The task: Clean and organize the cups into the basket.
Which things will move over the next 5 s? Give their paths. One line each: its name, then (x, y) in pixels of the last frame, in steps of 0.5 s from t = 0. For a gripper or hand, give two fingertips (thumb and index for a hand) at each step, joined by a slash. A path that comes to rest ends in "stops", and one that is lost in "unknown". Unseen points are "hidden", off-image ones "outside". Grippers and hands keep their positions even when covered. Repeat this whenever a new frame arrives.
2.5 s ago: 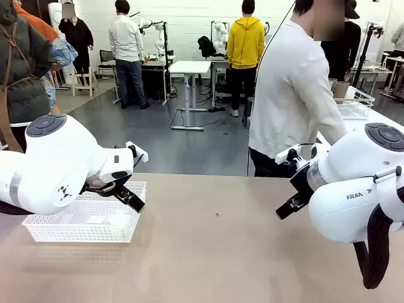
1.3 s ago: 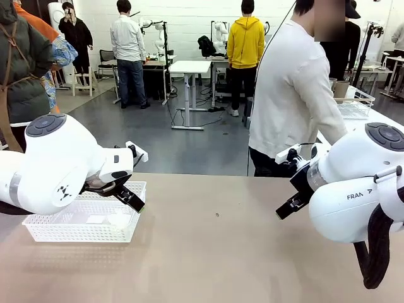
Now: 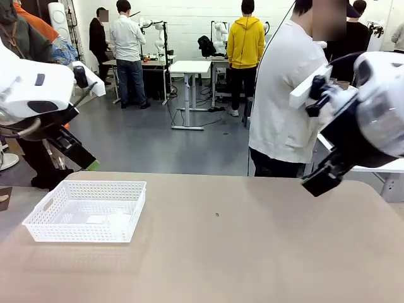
blue towel: hidden hidden (369, 143) (369, 143) (359, 131) (352, 93) (347, 85) (350, 83) (354, 102) (351, 105) (351, 108)
hand on the left: outside outside (377, 151)/(384, 158) (366, 140)/(371, 145) (371, 101)/(377, 105) outside outside (355, 83)/(362, 81) (359, 93)/(366, 93) outside outside
hand on the right: outside outside outside (341, 121)/(345, 120) (360, 97)/(367, 97) (355, 79)/(362, 79) outside outside (348, 81)/(354, 78) outside outside
robot's left gripper: (94, 166)/(70, 143) (101, 172)/(79, 151) (86, 137)/(82, 142) (20, 111)/(36, 143) outside outside stops
robot's right gripper: (334, 155)/(305, 184) (319, 161)/(292, 187) (342, 145)/(329, 145) outside outside outside outside stops

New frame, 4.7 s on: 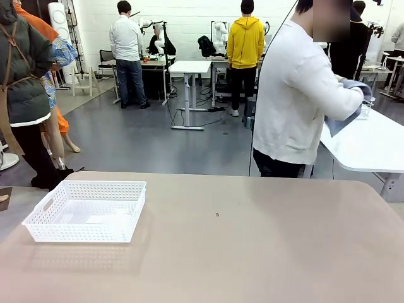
green cup: hidden hidden hidden (366, 83) (367, 84) (367, 87) (366, 90) (363, 88) (359, 98) (353, 110) (338, 199)
blue towel: (349, 105) (351, 109) (353, 111) (359, 100) (364, 95) (364, 99) (362, 104) (353, 108) (355, 127) (360, 144) (360, 144)
hand on the left: outside outside outside (360, 87)/(370, 84) (362, 88)/(372, 85) (364, 92)/(373, 91) (363, 98)/(372, 98) (355, 105)/(363, 108) (356, 116)/(362, 121) (355, 117)/(359, 122) (326, 194)/(328, 211)
hand on the right: outside outside (355, 88)/(362, 89) outside (360, 78)/(367, 73) (359, 81)/(366, 75) (357, 85)/(365, 78) (353, 85)/(360, 75) (355, 91)/(364, 82) (360, 95)/(372, 92) (362, 123)/(375, 124)

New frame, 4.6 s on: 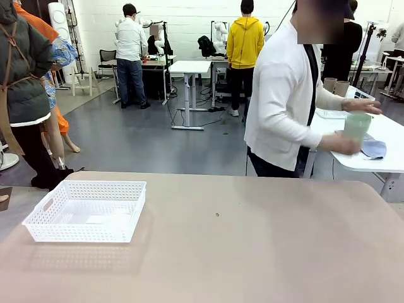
green cup: (355, 131) (333, 217) stops
blue towel: (360, 144) (360, 144) (360, 144) (358, 136) (355, 128) (352, 121) (358, 113) (361, 108) (361, 108) (353, 108) (342, 106)
brown cup: (340, 92) (340, 92) (340, 92) (340, 92) (340, 92) (340, 92) (340, 92) (344, 87) (349, 92) hidden hidden
hand on the left: (353, 140)/(360, 146) (319, 207)/(320, 227) (318, 201)/(307, 232) (330, 173)/(325, 196) (341, 145)/(343, 160) (352, 117)/(362, 124) (361, 107)/(371, 112) (365, 101)/(376, 105) (362, 101)/(375, 103) (357, 101)/(367, 103) (352, 97)/(357, 103)
hand on the right: (369, 111)/(381, 112) (360, 126)/(373, 128) (359, 129)/(372, 131) outside outside outside outside (347, 77)/(347, 66) (350, 87)/(355, 79) outside outside
robot's left gripper: outside outside outside outside (7, 125)/outside (37, 157)/(1, 164) (48, 173)/(13, 179) (58, 195)/(25, 201) (61, 206)/(28, 212) (58, 215)/(26, 220) (59, 214)/(26, 219)

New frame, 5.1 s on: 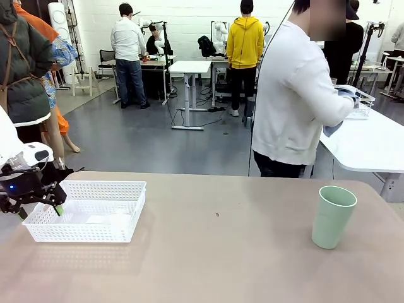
green cup: (333, 218) (333, 218) (333, 218) (333, 218) (333, 218) (333, 218) (333, 218) (332, 218) (328, 218) (324, 217) (321, 216)
blue towel: (341, 108) (344, 105) (349, 103) (348, 105) (355, 107) (363, 103) (365, 103) (365, 103) (361, 101) (363, 105) (364, 109)
brown cup: hidden hidden hidden hidden hidden (367, 86) (366, 88) (365, 89) (363, 89) (364, 93) (363, 96)
hand on the left: (352, 95)/(357, 101) (350, 93)/(356, 98) (354, 92)/(361, 96) (352, 93)/(359, 97) (358, 94)/(368, 95) (360, 93)/(372, 92) (362, 92)/(373, 91) (363, 92)/(374, 91) (362, 93)/(373, 92) (363, 96)/(375, 95) (362, 99)/(374, 99)
robot's left gripper: (59, 214)/(26, 219) (59, 213)/(26, 219) (59, 213)/(26, 219) (59, 213)/(26, 219) (59, 213)/(26, 219) (58, 212)/(25, 217) (58, 217)/(26, 222) (58, 220)/(25, 223) (57, 221)/(25, 224) (56, 221)/(24, 224) (53, 222)/(21, 223)
robot's right gripper: outside outside (383, 217)/(401, 241) (378, 214)/(393, 236) (378, 214)/(393, 236) (367, 220)/(381, 242) (356, 222)/(369, 243) (341, 222)/(354, 243) (327, 217)/(340, 238) (317, 217)/(330, 238) (305, 216)/(318, 236)

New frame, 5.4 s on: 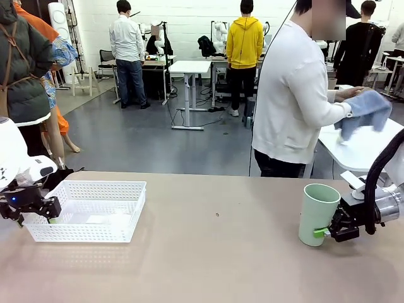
white plastic basket: (88, 211) (87, 211) (85, 210) (91, 207) (119, 208) (149, 212) (174, 214) (199, 217) stops
green cup: (318, 215) (318, 215) (319, 214) (329, 200) (349, 162) (362, 137) (368, 125) (374, 114) (364, 115) (318, 114) (265, 142)
blue towel: (365, 112) (368, 108) (368, 106) (368, 106) (364, 107) (359, 105) (353, 100) (347, 96) (346, 98) (349, 107) (347, 110)
hand on the left: (362, 102)/(374, 102) (364, 98)/(376, 97) (364, 97)/(376, 95) (364, 97)/(376, 96) (362, 99)/(374, 99) (359, 98)/(370, 97) (356, 95)/(366, 94) (353, 92)/(362, 90) (353, 90)/(363, 88) outside outside
hand on the right: (355, 93)/(364, 88) (355, 90)/(365, 84) (354, 88)/(364, 82) (355, 89)/(367, 83) (357, 90)/(373, 86) outside outside outside outside outside outside
robot's left gripper: (48, 226)/(27, 226) (40, 228)/(34, 228) (37, 230)/(35, 230) (41, 227)/(38, 227) (74, 224)/(72, 223) (115, 222)/(113, 222) (139, 225)/(137, 225) (153, 233)/(151, 233) stops
robot's right gripper: (304, 225)/(306, 229) (303, 221)/(310, 232) (304, 226)/(306, 228) (311, 210)/(321, 226) (335, 163)/(344, 178) (353, 128)/(360, 140) (355, 124)/(362, 136) (355, 125)/(362, 136) (355, 125)/(362, 136) (335, 126)/(342, 140) (251, 152)/(256, 167)

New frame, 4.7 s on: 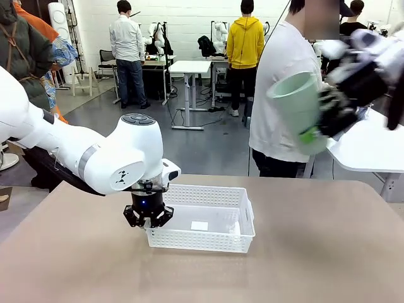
green cup: (299, 114) (242, 160) (228, 184) (227, 183) (227, 186) (223, 197) (218, 208) (215, 219) (214, 224) stops
blue towel: (350, 110) (345, 110) (366, 125) (364, 120) (351, 123) (352, 126) (347, 131) (344, 132) (345, 131) (348, 131) (359, 125)
brown cup: hidden hidden (350, 101) (349, 103) (351, 107) hidden hidden hidden hidden hidden (359, 100)
hand on the left: outside outside (369, 113)/(374, 118) (367, 110)/(373, 115) (357, 108)/(364, 114) (360, 109)/(367, 114) outside outside outside outside outside
hand on the right: outside outside (342, 103)/(344, 99) outside outside outside outside outside outside outside (350, 107)/(355, 104)
robot's right gripper: (295, 126)/(301, 141) (248, 169)/(252, 183) (234, 191)/(239, 205) (232, 191)/(237, 204) (232, 193)/(237, 206) (228, 204)/(232, 217) (221, 216)/(225, 229) (220, 218)/(225, 232) (220, 217)/(225, 231) (243, 179)/(249, 195) (306, 175)/(312, 196)

